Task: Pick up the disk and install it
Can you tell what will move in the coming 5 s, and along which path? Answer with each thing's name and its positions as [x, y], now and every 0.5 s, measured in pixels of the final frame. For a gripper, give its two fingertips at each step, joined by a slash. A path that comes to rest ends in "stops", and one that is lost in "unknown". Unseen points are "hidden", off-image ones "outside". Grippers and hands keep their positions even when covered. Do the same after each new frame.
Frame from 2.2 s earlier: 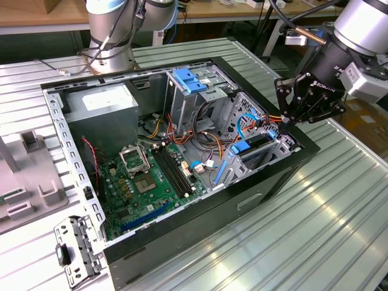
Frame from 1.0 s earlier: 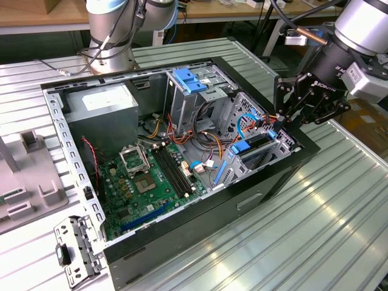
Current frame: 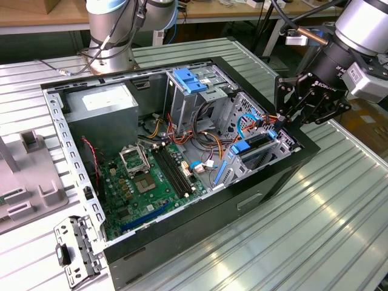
gripper: [278, 127]/[290, 131] [278, 127]/[291, 131] [278, 127]/[291, 130] [279, 127]/[291, 130] [279, 127]/[291, 130] [282, 126]/[294, 129] [283, 126]/[295, 129] [285, 125]/[297, 128] [286, 125]/[298, 128] [288, 124]/[300, 127] [290, 123]/[302, 126]

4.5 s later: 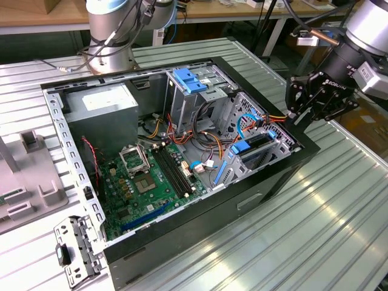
gripper: [288, 124]/[300, 127] [290, 123]/[302, 126] [292, 123]/[304, 126] [290, 122]/[302, 125] [289, 119]/[300, 122] [288, 119]/[300, 122] [285, 116]/[296, 119] [286, 116]/[296, 119] [286, 116]/[297, 120] [289, 117]/[294, 119] [290, 117]/[293, 118]

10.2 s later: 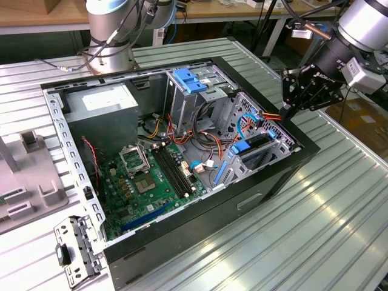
multicolored SATA power cable: [261, 117] [260, 117] [260, 118] [259, 118] [258, 118] [257, 119] [255, 120] [254, 121] [253, 121] [250, 123] [248, 124]
gripper: [284, 115]/[286, 116] [283, 115]/[286, 116] [282, 115]/[285, 116] [282, 116]/[284, 116] [281, 116]/[284, 117] [280, 116]/[283, 117] [279, 117]/[282, 118] [277, 117]/[280, 118] [275, 119]/[278, 119] [272, 120]/[275, 121] [269, 122]/[272, 123]

